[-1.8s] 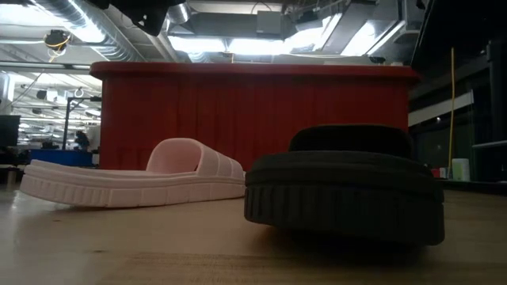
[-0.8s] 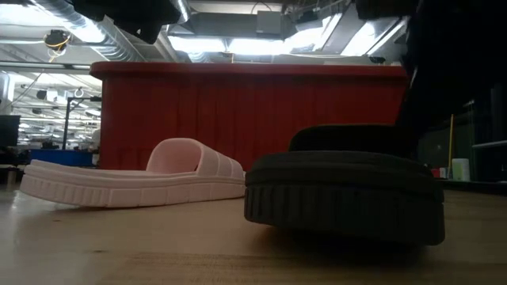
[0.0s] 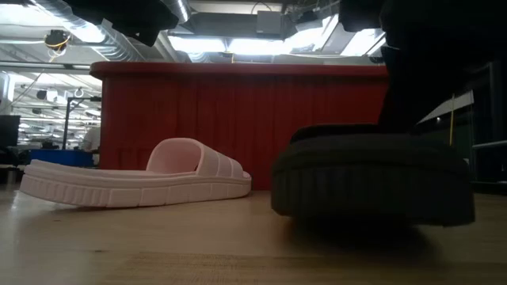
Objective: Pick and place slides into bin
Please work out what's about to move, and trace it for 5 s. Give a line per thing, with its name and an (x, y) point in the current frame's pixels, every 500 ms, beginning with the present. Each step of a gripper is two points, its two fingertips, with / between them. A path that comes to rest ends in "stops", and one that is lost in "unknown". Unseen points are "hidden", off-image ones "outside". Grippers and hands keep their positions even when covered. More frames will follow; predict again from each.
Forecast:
black slide sandal: (372, 177) (386, 155) (376, 91) (371, 89) (337, 54) (315, 39) (312, 35) (307, 34) (287, 40) (263, 39) (262, 9)
robot's left gripper: (170, 20)/(165, 16) (162, 19)/(155, 14) outside outside outside outside (280, 11)/(282, 3) (267, 39)/(269, 35) (264, 47)/(265, 47) (257, 35)/(257, 35) outside
robot's right gripper: (364, 141)/(368, 138) (362, 133)/(362, 133) (350, 103)/(351, 103) (340, 101)/(340, 101) (318, 53)/(318, 53) (306, 35)/(307, 35) (300, 31)/(300, 31) (297, 31)/(297, 31) (295, 31)/(296, 31) (290, 24)/(292, 24) outside

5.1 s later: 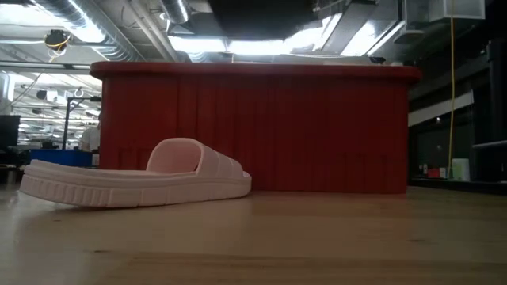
black slide sandal: (263, 2) (251, 4) (259, 15) (265, 31) (264, 45) (258, 66) hidden hidden hidden hidden hidden
robot's left gripper: outside outside outside (259, 8)/(259, 8) (254, 38)/(254, 38) (250, 51)/(250, 51) (243, 70)/(243, 70) (244, 72)/(244, 72) (243, 99)/(243, 99) (241, 112)/(241, 112) (241, 125)/(241, 125)
robot's right gripper: outside outside outside (427, 23)/(427, 23) outside outside outside outside outside outside outside

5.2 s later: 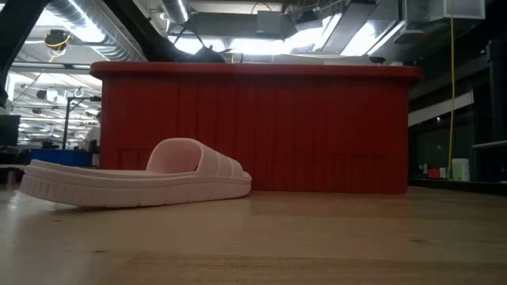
robot's left gripper: (241, 127)/(241, 128) (237, 133)/(237, 133) (233, 136)/(233, 136) (233, 136)/(233, 137) (231, 136)/(232, 139) (230, 133)/(230, 136) (226, 122)/(226, 125) (213, 45)/(213, 45) (184, 17)/(184, 17) outside outside

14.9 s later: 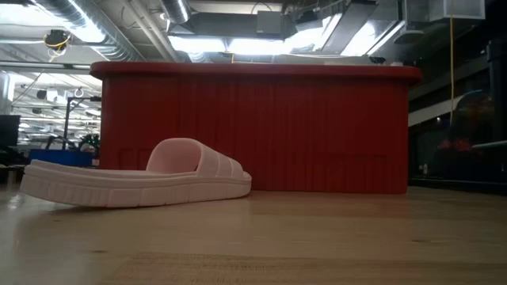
pink slide sandal: (143, 178) (143, 178) (143, 178) (130, 113) (228, 38) (290, 25) (303, 22) (302, 8) (283, 15) (274, 11) (275, 10)
pink slide sandal: hidden hidden hidden (240, 177) (256, 177) stops
robot's left gripper: outside outside outside (49, 44)/(49, 44) outside outside (271, 10)/(271, 10) outside (263, 2)/(263, 2) outside outside

